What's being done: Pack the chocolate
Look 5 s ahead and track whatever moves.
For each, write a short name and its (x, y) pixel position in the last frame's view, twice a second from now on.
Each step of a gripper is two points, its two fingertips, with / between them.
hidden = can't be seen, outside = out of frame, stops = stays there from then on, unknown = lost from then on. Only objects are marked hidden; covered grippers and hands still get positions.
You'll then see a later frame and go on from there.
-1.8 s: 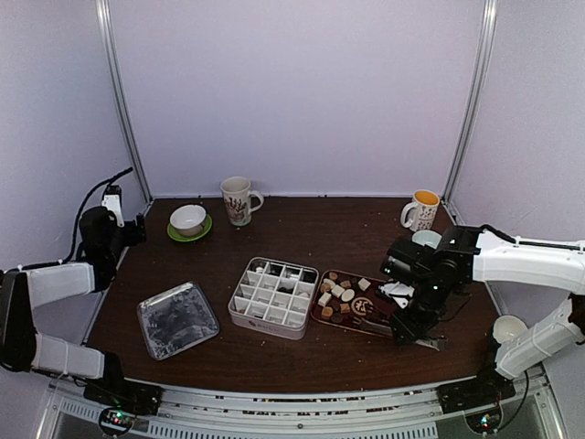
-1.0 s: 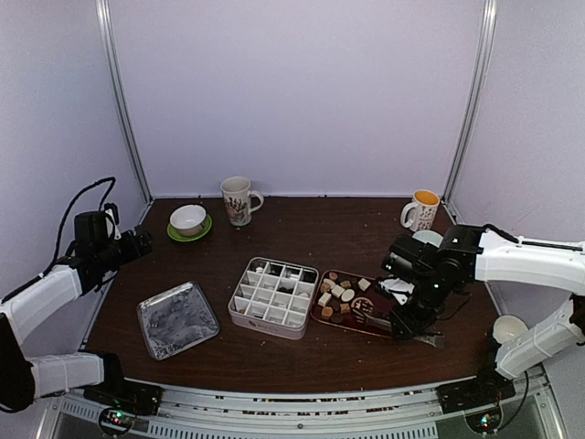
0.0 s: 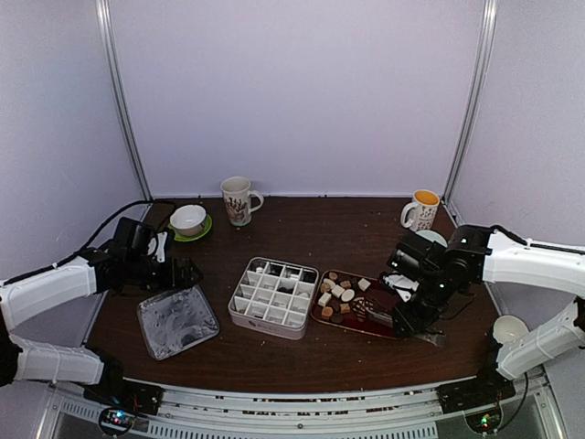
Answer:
pink tin box with white dividers: (273, 297) (273, 297) (273, 297) (273, 297) (273, 297) (273, 297) (273, 297) (273, 297) (273, 297) (270, 296) (261, 291)
metal tongs: (399, 325) (400, 312) (403, 319) (404, 321) (404, 315) (404, 305) (404, 300) stops
robot's left gripper: (174, 280)/(202, 276) (159, 273)/(188, 266) (155, 269)/(185, 262) (155, 269)/(184, 262) (159, 270)/(189, 265) (195, 282)/(217, 281) (218, 285)/(236, 287) (231, 282)/(247, 284) (235, 279)/(249, 281) (237, 281)/(243, 282) (231, 273)/(231, 273)
robot's right gripper: (395, 334)/(407, 327) (396, 322)/(408, 317) (399, 334)/(415, 331) (395, 330)/(415, 327) (398, 325)/(415, 321) (395, 308)/(411, 304) stops

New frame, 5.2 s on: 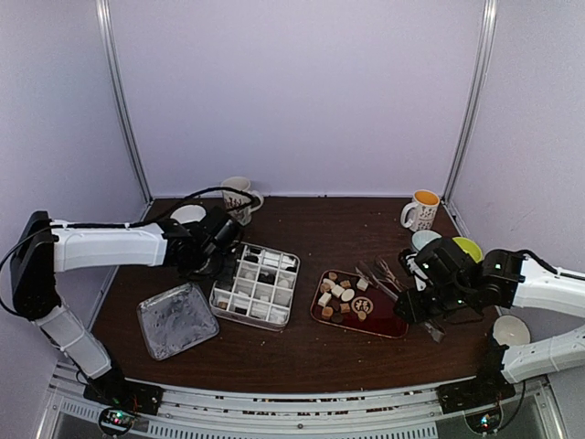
pink tin box with white dividers: (255, 286) (255, 284) (255, 288) (261, 295) (269, 301) stops
metal tongs: (404, 298) (402, 306) (405, 324) (405, 331) (401, 329) (396, 323) (361, 311) (351, 315) (358, 306) (381, 314) (389, 327)
light brown chocolate piece: (362, 316) (362, 316) (362, 316) (362, 316) (361, 314) (356, 305) (313, 293) (302, 302) (301, 310) stops
robot's left gripper: (222, 266)/(223, 267) (220, 261)/(221, 261) (222, 269)/(223, 269) (230, 279)/(231, 279) (236, 287)/(237, 287) (236, 282)/(244, 281) (230, 270)/(241, 270) (221, 268)/(235, 267) stops
robot's right gripper: (395, 309)/(410, 304) (394, 314)/(407, 308) (403, 342)/(415, 335) (400, 341)/(412, 335) (397, 339)/(407, 335) (392, 332)/(400, 329) (357, 320)/(364, 317) (346, 326)/(356, 320) (353, 315)/(365, 308) (387, 331)/(399, 325) (382, 337)/(394, 332)

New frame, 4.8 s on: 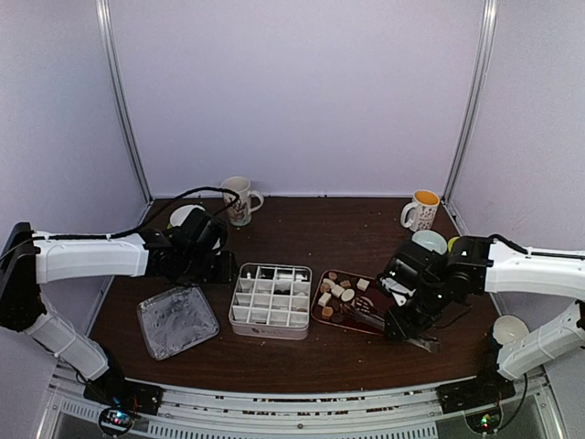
metal tongs: (390, 327) (386, 327) (384, 325) (377, 319) (358, 324) (361, 319) (377, 307) (393, 294) (403, 300) (408, 307) (402, 308)
light brown chocolate piece: (345, 308) (345, 307) (346, 303) (331, 296) (307, 305) (300, 313) (300, 317) (301, 322) stops
robot's left gripper: (224, 271)/(238, 271) (224, 271)/(238, 271) (224, 273)/(238, 272) (224, 273)/(238, 273) (224, 273)/(238, 273) (224, 272)/(237, 272) (221, 276)/(235, 276) (195, 263)/(209, 261) (163, 270)/(184, 267) (182, 277)/(208, 274) (209, 292)/(230, 290)
robot's right gripper: (386, 337)/(398, 331) (379, 336)/(391, 330) (380, 334)/(388, 330) (378, 326)/(385, 323) (350, 335)/(357, 331) (348, 341)/(358, 333) (353, 322)/(365, 314) (382, 297)/(395, 293) (396, 309)/(408, 307) (395, 312)/(407, 311) (388, 317)/(401, 316)

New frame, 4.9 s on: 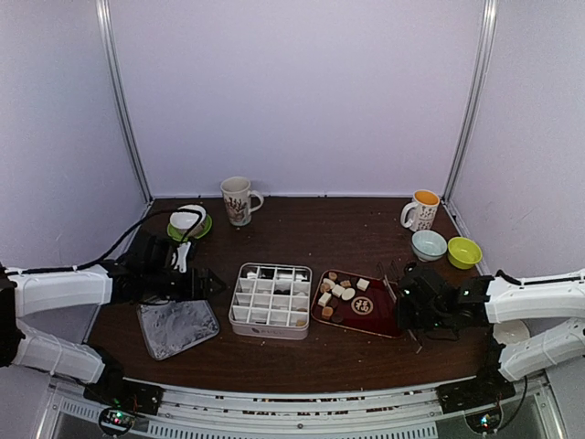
pink tin box with white dividers: (271, 301) (271, 301) (271, 301) (271, 301) (272, 301) (277, 302) (285, 302) (293, 302) stops
metal tongs: (405, 307) (395, 310) (389, 312) (388, 312) (389, 311) (393, 310) (399, 307) (406, 304) stops
dark red tray of chocolates: (361, 304) (361, 304) (361, 304) (361, 304) (362, 304) (365, 303) (371, 301) (377, 300) stops
light brown chocolate piece: (301, 310) (301, 310) (301, 310) (301, 310) (302, 310) (307, 309) (315, 309) (323, 308) stops
light brown chocolate piece: (301, 323) (301, 323) (301, 323) (301, 323) (302, 323) (307, 323) (315, 322) (324, 322) stops
robot's left gripper: (204, 290)/(226, 287) (211, 296)/(231, 295) (199, 294)/(221, 293) (213, 299)/(234, 298) (229, 310)/(249, 308) (243, 310)/(263, 308) (258, 308)/(279, 306) (191, 285)/(223, 279) (130, 319)/(154, 307) (127, 336)/(142, 327) (144, 331)/(154, 325)
robot's right gripper: (393, 313)/(406, 312) (381, 320)/(398, 319) (375, 318)/(400, 315) (374, 311)/(405, 308) (376, 307)/(406, 304) (374, 302)/(404, 300) (374, 299)/(403, 296) (376, 294)/(406, 292) stops

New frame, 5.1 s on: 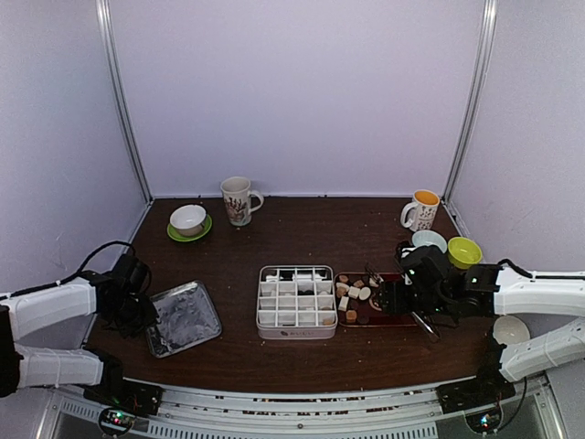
tin lid with bunny print and silver underside: (180, 319) (181, 303) (188, 281) (216, 260) (242, 250) (262, 267) (275, 280) (279, 282) (280, 285) (280, 288) (280, 291)
robot's left gripper: (145, 330)/(154, 324) (150, 320)/(150, 320) (150, 290)/(150, 290) (177, 266)/(177, 266) (207, 249)/(207, 249) (224, 264)/(225, 263) (241, 275)/(241, 275) (245, 278)/(245, 277) stops
robot's right gripper: (377, 294)/(406, 290) (377, 291)/(406, 287) (368, 278)/(397, 272) (369, 244)/(397, 234) (360, 260)/(385, 220) (341, 301)/(345, 245) (328, 313)/(327, 260) (327, 314)/(327, 260) (325, 323)/(317, 276) (316, 323)/(307, 299) (303, 318)/(300, 312)

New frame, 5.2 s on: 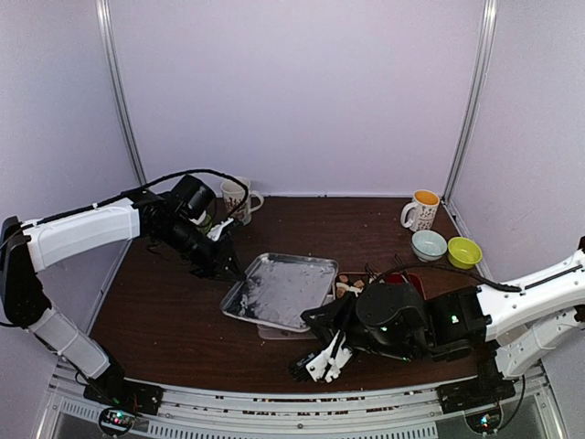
tin lid with bunny print and silver underside: (280, 292) (281, 284) (285, 255) (278, 247) (280, 264) (290, 268) (288, 272) (284, 285) (287, 293) (291, 296) (292, 296)
robot's left gripper: (242, 280)/(245, 279) (200, 239)/(221, 234) (148, 217)/(174, 215) (163, 227)/(188, 227) (183, 243)/(204, 243) (193, 253)/(214, 252) (202, 261)/(222, 261) (211, 269)/(229, 269) (220, 280)/(239, 281) (231, 290)/(251, 293) (238, 295)/(258, 300)
robot's right gripper: (305, 320)/(303, 316) (305, 314)/(304, 309) (310, 282)/(311, 276) (308, 244)/(310, 240) (301, 244)/(303, 243) (320, 256)/(321, 256) (321, 244)/(321, 244) (313, 262)/(313, 262) (318, 271)/(319, 271) (323, 270)/(323, 271) (326, 272)/(326, 273)

